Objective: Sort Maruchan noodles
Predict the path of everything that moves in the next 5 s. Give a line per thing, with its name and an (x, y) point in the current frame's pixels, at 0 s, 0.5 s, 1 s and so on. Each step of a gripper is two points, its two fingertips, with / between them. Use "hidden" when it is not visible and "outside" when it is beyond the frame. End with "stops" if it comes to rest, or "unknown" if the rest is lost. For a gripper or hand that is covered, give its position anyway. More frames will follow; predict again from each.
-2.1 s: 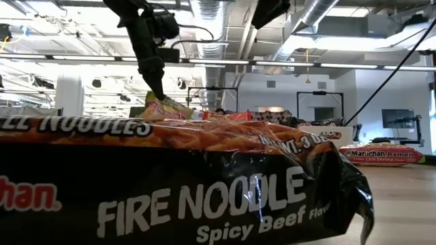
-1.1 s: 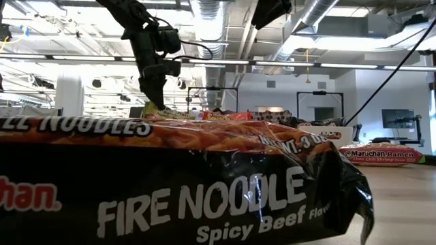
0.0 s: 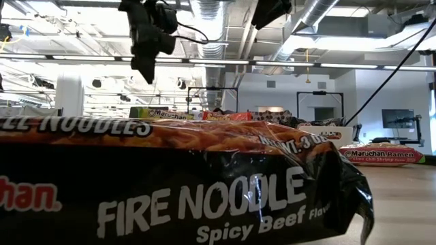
robot's left gripper: (152, 83)/(153, 80) (126, 62)/(128, 54) (83, 65)/(87, 58) (63, 104)/(70, 99) (57, 131)/(65, 129) (51, 141)/(60, 142) (57, 142)/(57, 142) (88, 109)/(88, 109) (130, 81)/(130, 81) (113, 85)/(114, 83) (92, 99)/(98, 90)
robot's right gripper: (251, 25)/(256, 29) (252, 25)/(256, 29) (252, 25)/(256, 29) (259, 30)/(263, 34) (261, 31)/(264, 34) (261, 31)/(264, 34) (261, 31)/(264, 34) (260, 30)/(264, 34) (258, 28)/(263, 34) (257, 21)/(265, 32) (246, 30)/(255, 43)

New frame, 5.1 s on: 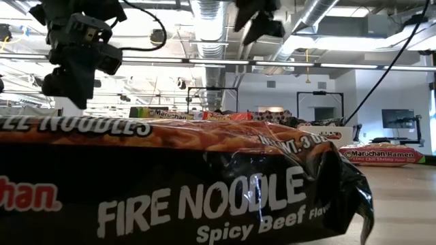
robot's left gripper: (86, 104)/(91, 95) (70, 123)/(75, 116) (66, 127)/(69, 119) (91, 119)/(95, 109) (94, 120)/(98, 111) (99, 119)/(104, 110) (103, 129)/(109, 121) (101, 147)/(108, 140) (123, 156)/(130, 147) (137, 149)/(144, 139) (137, 116)/(142, 104)
robot's right gripper: (238, 32)/(247, 46) (209, 50)/(220, 68) (221, 83)/(232, 102) (186, 80)/(195, 102) (181, 87)/(192, 109) (168, 110)/(186, 135) (158, 120)/(178, 144) (161, 131)/(182, 153) (163, 134)/(184, 155) (173, 142)/(177, 146) (185, 137)/(188, 141)

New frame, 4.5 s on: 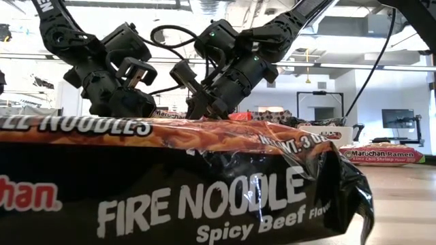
red-orange Saucy Noods packet: hidden (203, 125) (210, 111) (221, 87) (232, 75) (237, 100) (228, 98) (229, 105) (230, 112) stops
robot's left gripper: (137, 149)/(144, 139) (137, 116)/(142, 104) (147, 95)/(150, 85) (159, 87)/(162, 79) (162, 86)/(165, 78) (161, 88)/(165, 80) stops
robot's right gripper: (173, 142)/(177, 146) (185, 137)/(188, 141) (211, 84)/(213, 87) (231, 68)/(232, 68) (231, 63)/(231, 62) (235, 93)/(235, 91) (230, 95)/(230, 93) (227, 104)/(226, 103) (231, 106)/(230, 101) (225, 83)/(227, 81) (209, 100)/(214, 102)

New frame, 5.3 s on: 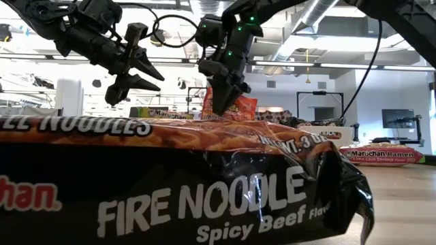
robot's right gripper: (214, 112)/(219, 114) (217, 123)/(222, 124) (215, 123)/(220, 124) (227, 110)/(232, 112) (231, 83)/(236, 84) (228, 103)/(232, 105) (233, 107)/(237, 107) (235, 97)/(239, 98) (208, 87)/(212, 90) (197, 99)/(200, 100) (205, 116)/(208, 116)

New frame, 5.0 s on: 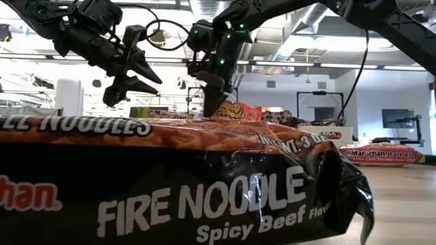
red-orange Saucy Noods packet: (233, 119) (236, 119) (240, 120) (243, 120) (243, 119) (242, 119) (238, 121) (233, 121) stops
robot's left gripper: (158, 90)/(161, 82) (158, 90)/(161, 82) (158, 90)/(161, 82) (158, 90)/(161, 82) (158, 90)/(161, 82) (157, 90)/(161, 83) (158, 90)/(161, 83) (158, 90)/(161, 83) (157, 85)/(159, 77) (155, 67)/(156, 58) (152, 59)/(153, 50)
robot's right gripper: (205, 116)/(208, 116) (214, 118)/(216, 117) (220, 118)/(222, 117) (214, 117)/(217, 116) (215, 108)/(219, 108) (238, 111)/(242, 113) (227, 127)/(232, 128) (211, 124)/(216, 126) (224, 92)/(229, 96) (254, 77)/(258, 81) (275, 40)/(280, 44)

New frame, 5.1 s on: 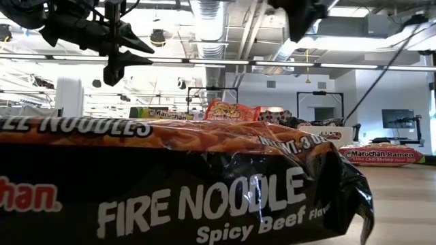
pink lime chili shrimp ramen packet: (380, 154) (380, 154) (380, 154) (380, 155) (378, 154) (372, 150) (309, 102) (259, 63) (249, 52) (243, 58) (222, 57)
robot's left gripper: (152, 60)/(153, 51) (152, 60)/(153, 52) (152, 61)/(153, 52) (151, 64)/(152, 55) (151, 64)/(152, 56) (149, 68)/(150, 59) (147, 72)/(150, 59) (153, 61)/(157, 45) (165, 52)/(169, 35) (180, 52)/(185, 35) (184, 62)/(190, 46)
robot's right gripper: (289, 42)/(295, 45) (350, 69)/(357, 70) (372, 113)/(385, 114) (362, 147)/(382, 146) (365, 156)/(378, 154) (364, 143)/(364, 143) (307, 99)/(307, 99) (262, 59)/(262, 59) (254, 47)/(254, 47) (252, 60)/(252, 60) (227, 60)/(227, 60)

